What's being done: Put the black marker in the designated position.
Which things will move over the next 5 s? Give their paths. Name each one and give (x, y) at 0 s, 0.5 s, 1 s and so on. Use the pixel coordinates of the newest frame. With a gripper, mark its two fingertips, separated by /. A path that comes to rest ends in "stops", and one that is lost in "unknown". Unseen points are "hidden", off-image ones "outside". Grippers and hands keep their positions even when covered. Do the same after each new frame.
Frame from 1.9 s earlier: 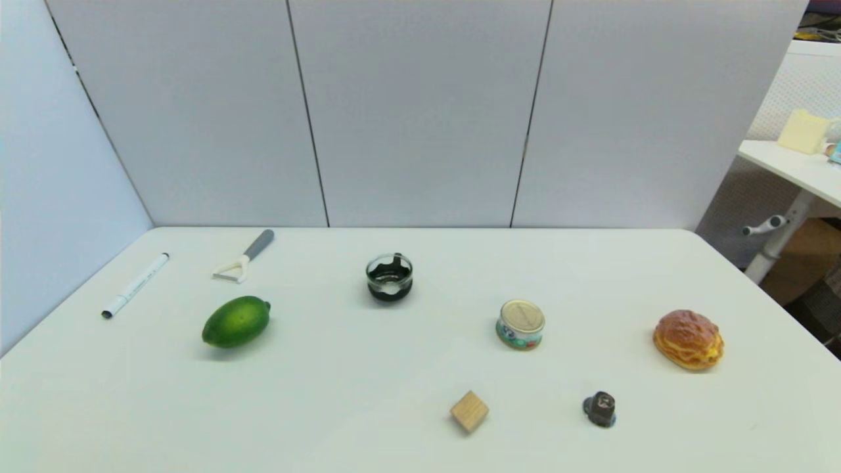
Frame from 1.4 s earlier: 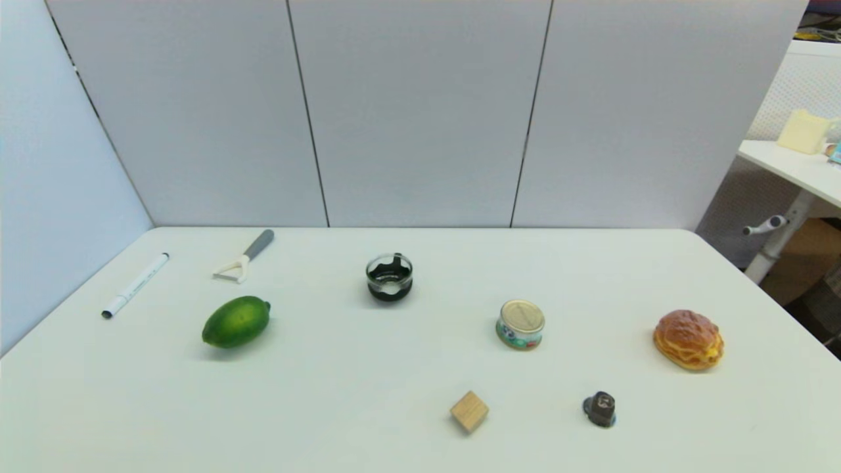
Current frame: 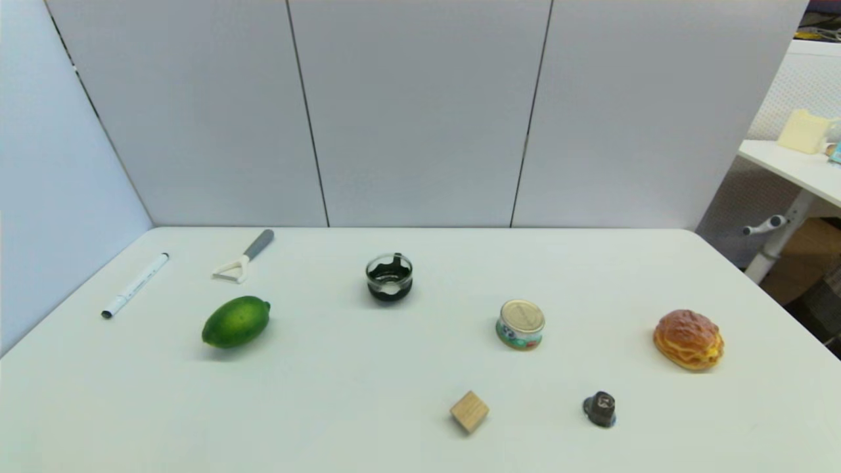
white marker with black ends: (135, 285) (135, 285) (135, 285) (135, 285) (135, 285) (135, 285) (135, 285) (136, 281) (136, 276) (149, 232) (183, 218)
robot's left gripper: outside (4, 133)/(87, 155) (87, 236)/(136, 257) (98, 257)/(148, 266) (113, 272)/(162, 280) (124, 276)/(173, 281) (120, 278)/(171, 281) (136, 278)/(154, 279) (143, 275)/(148, 275) (147, 218)/(153, 219) (192, 203)/(194, 208)

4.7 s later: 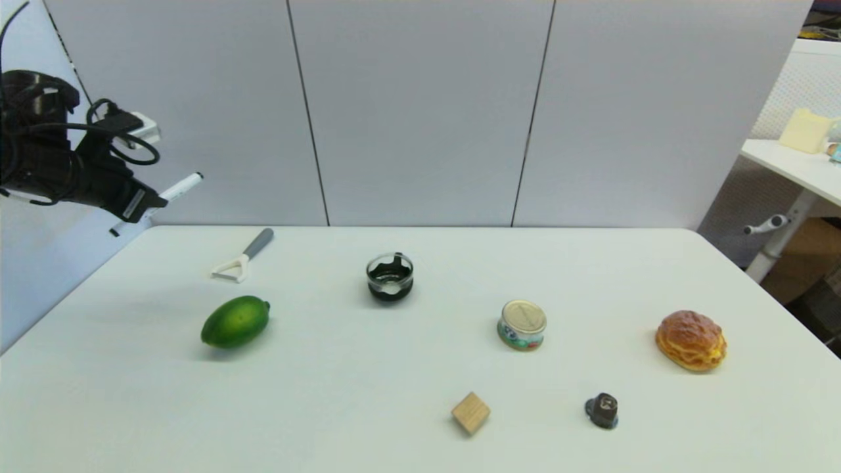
white marker with black ends: (156, 205) (206, 229) (253, 251) (277, 254) (280, 275) (282, 283) stops
robot's left gripper: (168, 198)/(172, 201) (204, 220)/(204, 227) (254, 250)/(253, 256) (280, 251)/(279, 257) (282, 276)/(281, 281) (284, 272)/(281, 293) (275, 227)/(273, 268) (184, 99)/(217, 161) (1, 163)/(102, 218) outside/(75, 471) outside

